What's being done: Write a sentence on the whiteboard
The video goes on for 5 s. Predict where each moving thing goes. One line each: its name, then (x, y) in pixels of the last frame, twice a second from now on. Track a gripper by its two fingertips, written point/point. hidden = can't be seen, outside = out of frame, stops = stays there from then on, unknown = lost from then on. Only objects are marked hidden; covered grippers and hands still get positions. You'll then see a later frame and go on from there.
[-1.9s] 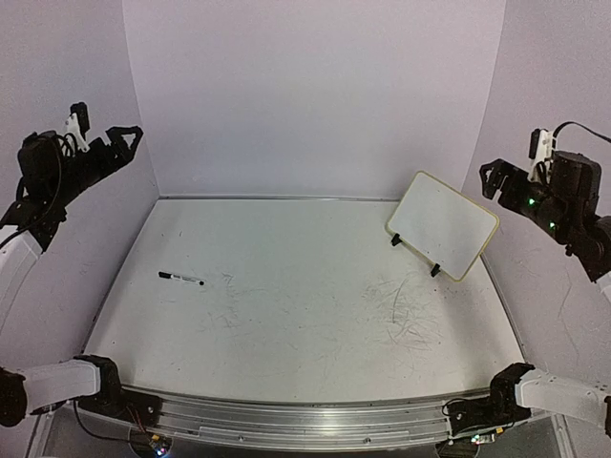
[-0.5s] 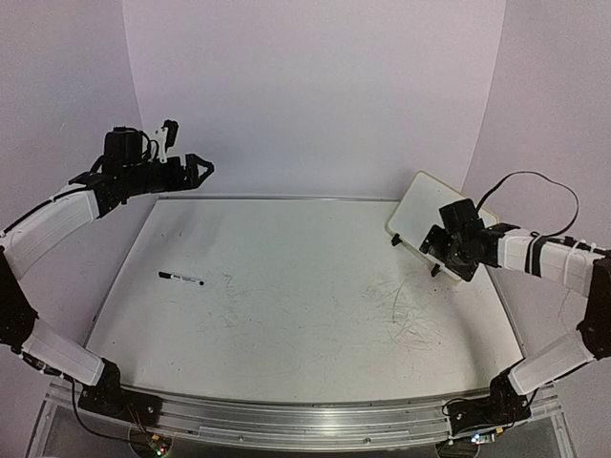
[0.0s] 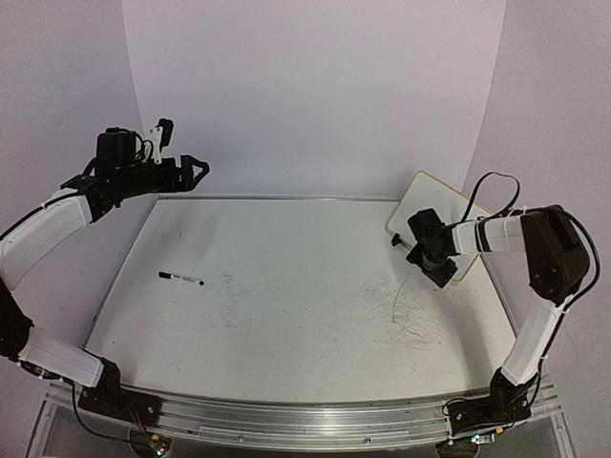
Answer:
yellow-framed whiteboard: (442, 226) (442, 225) (441, 224) (431, 227) (388, 246) (353, 263) (346, 270) stops
robot's left gripper: (179, 171)/(207, 169) (178, 172)/(206, 171) (178, 173)/(206, 172) (178, 173)/(206, 172) (178, 176)/(206, 175) (178, 177)/(206, 176) (179, 178)/(207, 177) (181, 182)/(209, 182) (184, 209)/(211, 204) (157, 257)/(185, 242) (159, 273)/(180, 259)
robot's right gripper: (420, 260)/(441, 277) (428, 266)/(442, 277) (434, 268)/(437, 271) (433, 270)/(437, 273) (405, 284)/(410, 285) (380, 307)/(385, 306) (375, 312)/(387, 309) (374, 293)/(397, 292) (388, 286)/(412, 288) (388, 282)/(414, 282) (397, 275)/(422, 276)

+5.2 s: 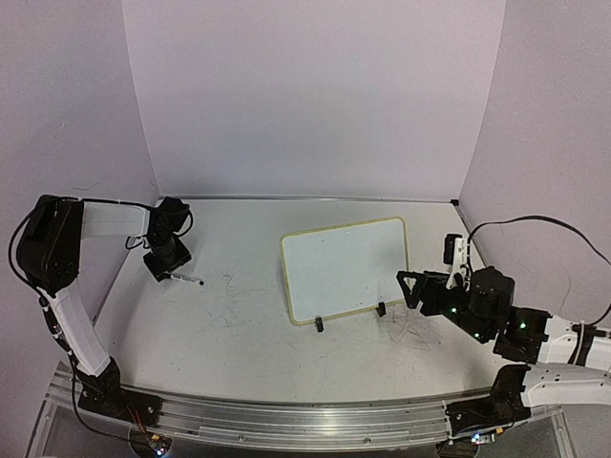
white marker pen: (183, 279) (182, 281) (180, 287) (177, 289) (185, 269) (198, 256) (199, 261) (200, 264) (206, 266) (228, 281) (250, 285)
black marker cap: (164, 275) hidden hidden hidden hidden (192, 226) (193, 230) (194, 231) (198, 233) (217, 250) (233, 259)
robot's left gripper: (163, 277)/(179, 265) (167, 283)/(175, 276) (168, 285)/(170, 282) (166, 285)/(168, 283) (181, 261)/(183, 259) (198, 238)/(199, 237) (196, 242)/(197, 241) (195, 246)/(196, 245) (198, 246)/(198, 245) (204, 250)/(206, 243) (227, 264)/(231, 252)
robot's right gripper: (399, 274)/(423, 275) (402, 274)/(427, 275) (397, 279)/(423, 280) (392, 271)/(419, 272) (375, 268)/(404, 268) (308, 273)/(338, 268) (234, 278)/(263, 277) (211, 273)/(237, 275) (195, 264)/(211, 266) (211, 275)/(212, 274) (249, 287)/(251, 285)

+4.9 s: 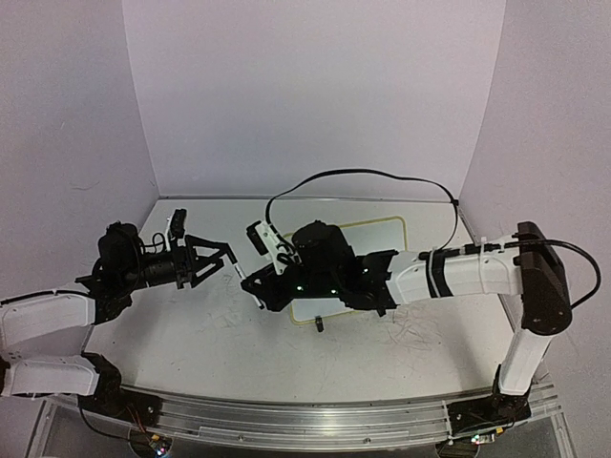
white marker pen: (247, 282) (257, 291) (260, 288) (274, 248) (315, 249) (331, 237) (341, 229) stops
black marker cap: (231, 255) (237, 268) (241, 268) (248, 230) (287, 232) (302, 223) (311, 217) stops
robot's left gripper: (221, 261)/(226, 248) (234, 270)/(238, 263) (242, 265)/(243, 264) (247, 225)/(248, 223) (291, 229)/(291, 227) (310, 214)/(310, 211) stops
robot's right gripper: (244, 286)/(246, 284) (254, 294)/(256, 292) (258, 299)/(266, 291) (289, 278)/(322, 264) (319, 237)/(338, 242) (329, 237)/(336, 243) (337, 229)/(340, 234) (333, 224)/(333, 227) (333, 219)/(333, 222) (331, 218)/(331, 220) (328, 221)/(328, 223)

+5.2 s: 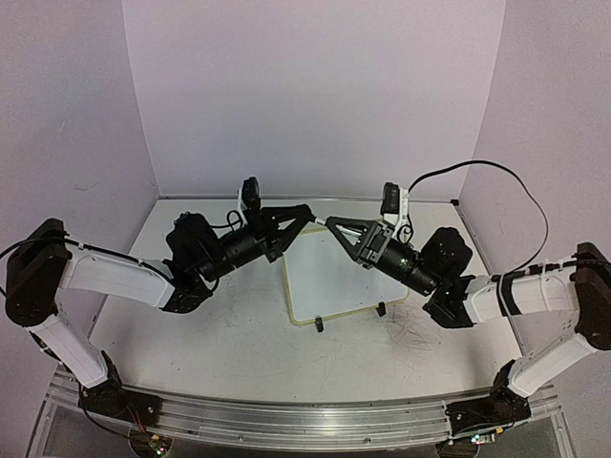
white marker pen: (339, 227) (372, 238) (399, 240) (409, 239) (410, 241) (409, 244) (409, 246) (399, 246) (387, 242) (372, 238) (360, 233)
black marker cap: (307, 217) (254, 212) (238, 255) (239, 293) hidden hidden (229, 300) stops
robot's left gripper: (309, 213)/(309, 211) (247, 206)/(246, 204) (239, 269)/(241, 267) (228, 289)/(231, 289) (226, 289)/(229, 289) (215, 286)/(232, 287) (211, 250)/(240, 247) (245, 237)/(267, 234) (256, 232)/(274, 231) (258, 238)/(273, 235) (263, 242)/(274, 242)
robot's right gripper: (329, 221)/(329, 222) (377, 235)/(376, 236) (404, 231)/(405, 232) (406, 235)/(407, 235) (407, 237)/(409, 237) (406, 238)/(407, 238) (405, 242)/(407, 242) (393, 243)/(395, 242) (381, 238)/(384, 237) (367, 232)/(369, 232) (355, 230)/(358, 229)

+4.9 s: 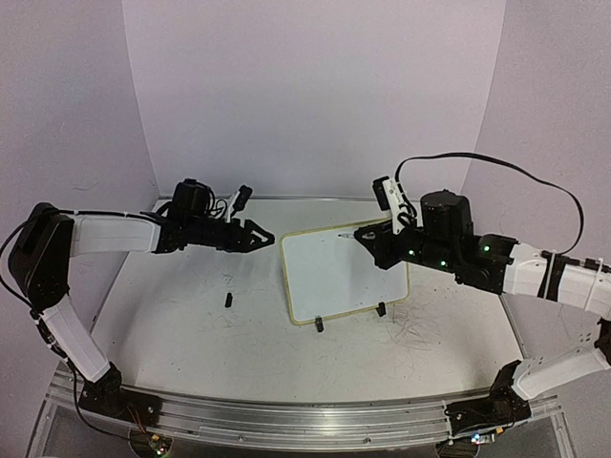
white marker pen: (361, 236) (357, 226) (354, 228) (338, 246) (328, 256) (328, 256) (327, 252) (323, 255) (313, 259) (310, 259) (306, 260)
robot's left gripper: (260, 241)/(273, 240) (275, 247)/(283, 247) (287, 247)/(291, 248) stops
robot's right gripper: (357, 234)/(359, 233) (353, 223)/(356, 222) (351, 226)/(353, 225) (340, 239)/(342, 237) (321, 256)/(323, 255) (324, 254)/(326, 252) (322, 251)/(324, 250) (321, 253)/(323, 252) (305, 255)/(308, 254) (301, 258)/(303, 257) (300, 258)/(302, 256)

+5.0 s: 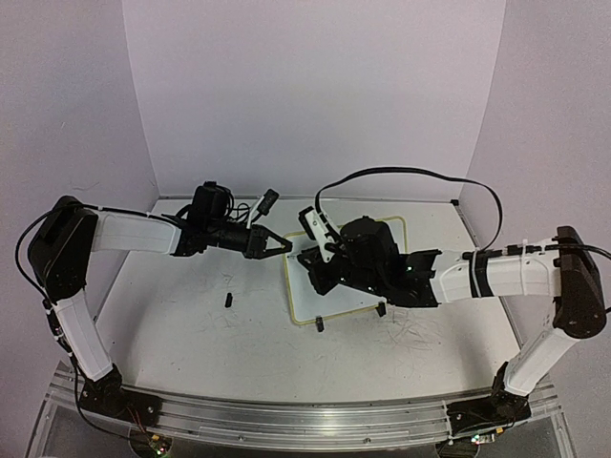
white marker pen: (306, 260) (306, 261) (307, 261) (308, 261) (311, 261) (315, 261) (319, 262) (315, 262) stops

